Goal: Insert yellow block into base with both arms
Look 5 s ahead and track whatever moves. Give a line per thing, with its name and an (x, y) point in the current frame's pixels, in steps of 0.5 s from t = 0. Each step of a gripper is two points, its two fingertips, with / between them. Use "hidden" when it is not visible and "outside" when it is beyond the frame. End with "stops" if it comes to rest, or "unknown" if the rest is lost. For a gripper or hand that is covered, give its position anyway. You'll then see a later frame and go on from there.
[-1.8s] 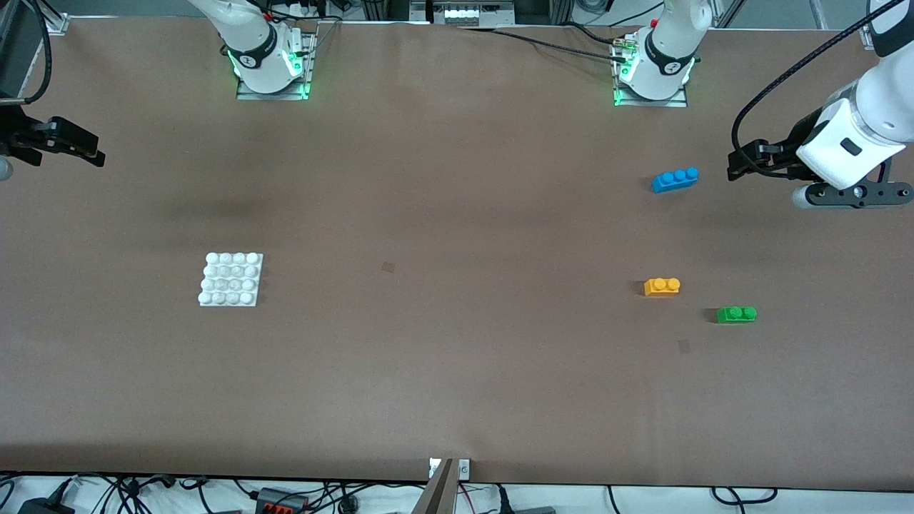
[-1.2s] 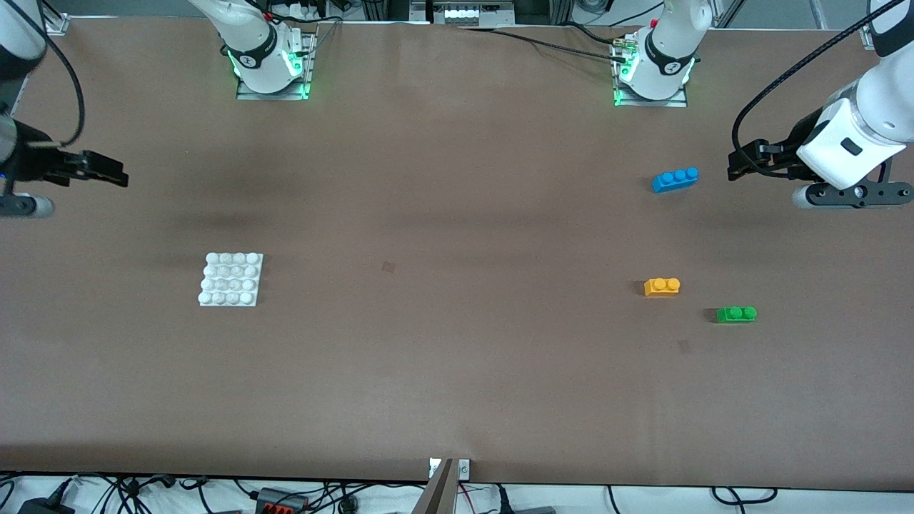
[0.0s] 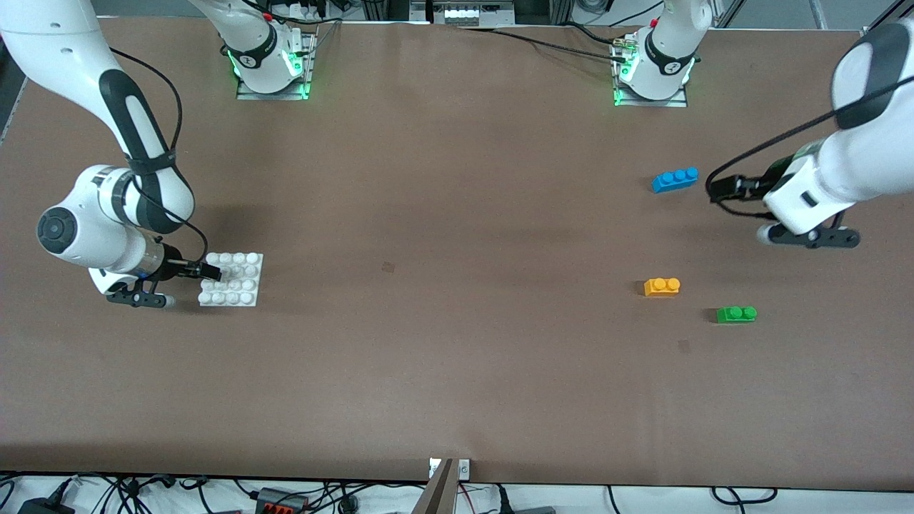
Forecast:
white studded base: (230, 280) (233, 281) (233, 281) (233, 281) (233, 281) (233, 281) (238, 279) (260, 275) (327, 265) (396, 260) (443, 261)
robot's left gripper: (714, 195)/(764, 198) (674, 236)/(717, 239) (654, 259)/(694, 261) (650, 272)/(687, 273) (651, 276)/(688, 278) (651, 283)/(687, 285) (648, 286)/(684, 289) (646, 288)/(682, 290) stops
robot's right gripper: (182, 273)/(216, 277) (192, 281)/(225, 284) (191, 286)/(225, 286) (199, 289)/(234, 286) (203, 288)/(236, 284) (204, 288)/(234, 284) (207, 287)/(232, 284) (226, 283)/(250, 279) (297, 271)/(321, 269) (370, 263)/(393, 261) (420, 264)/(443, 264)

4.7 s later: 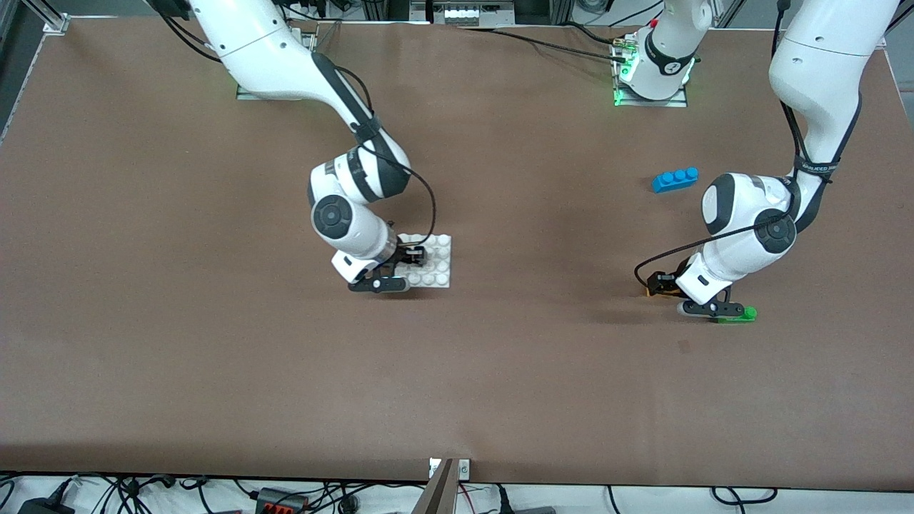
white studded base: (424, 261) (458, 261) (468, 260) stops
robot's left gripper: (651, 292)/(677, 293) (651, 292)/(677, 293) (649, 287)/(675, 288) (651, 279)/(677, 280) (606, 265)/(633, 267) (525, 242)/(554, 242) (476, 242)/(504, 243) (454, 254)/(482, 256) stops
robot's right gripper: (396, 264)/(419, 263) (432, 263)/(455, 264) (441, 262)/(462, 260) (439, 265)/(468, 263) (374, 270)/(415, 267) (231, 259)/(278, 257) (95, 225)/(147, 223) (57, 176)/(110, 172) outside/(52, 149) (30, 149)/(90, 151) (29, 154)/(83, 157)

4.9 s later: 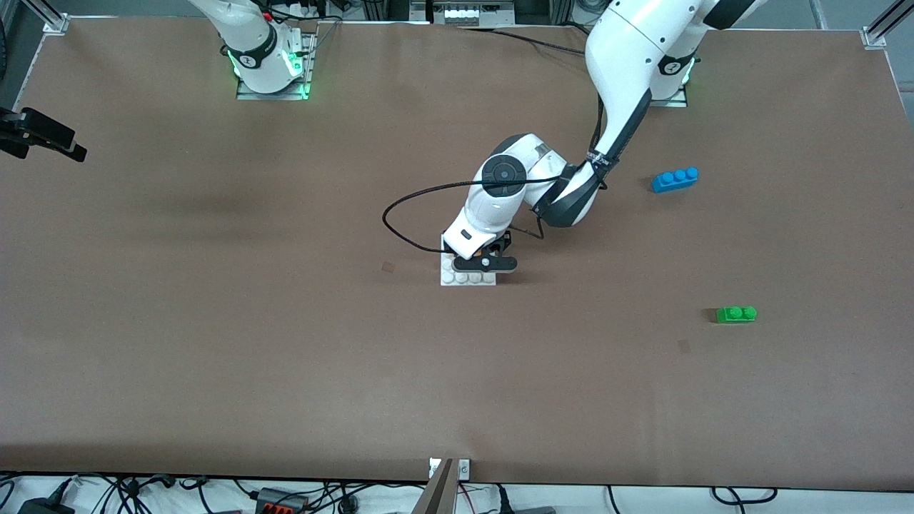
robot's left gripper: (456, 252)/(483, 253) (459, 252)/(485, 252) (458, 252)/(485, 252) (456, 249)/(483, 250) (457, 250)/(484, 250) (456, 249)/(482, 250) (456, 249)/(482, 250) (451, 248)/(487, 249) (454, 254)/(491, 254) (481, 265)/(520, 263) (546, 264)/(587, 261)
robot's right gripper: (28, 154)/(82, 157) (35, 160)/(92, 162) (36, 162)/(93, 163) (43, 168)/(101, 169) stops

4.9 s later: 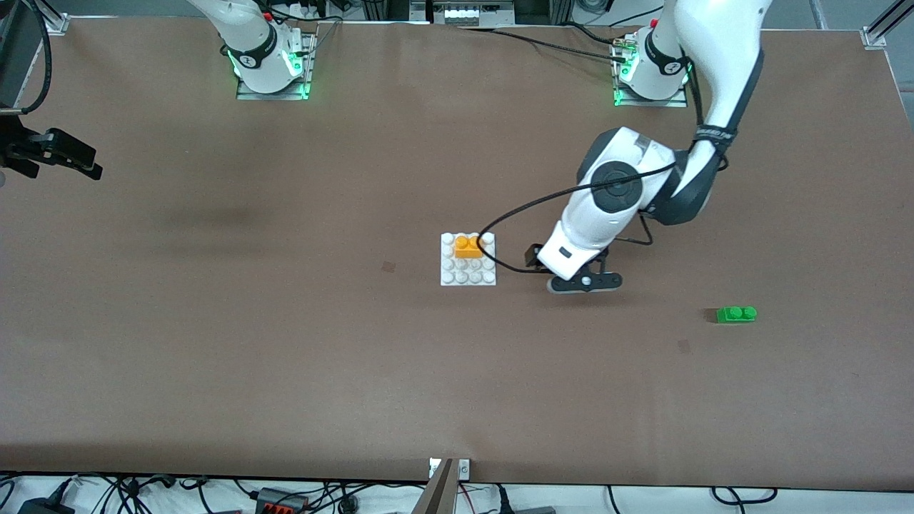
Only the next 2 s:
robot's left gripper: (537, 266)/(578, 264) (614, 255)/(658, 253) (689, 206)/(739, 200) (716, 197)/(768, 188) (711, 195)/(762, 187)

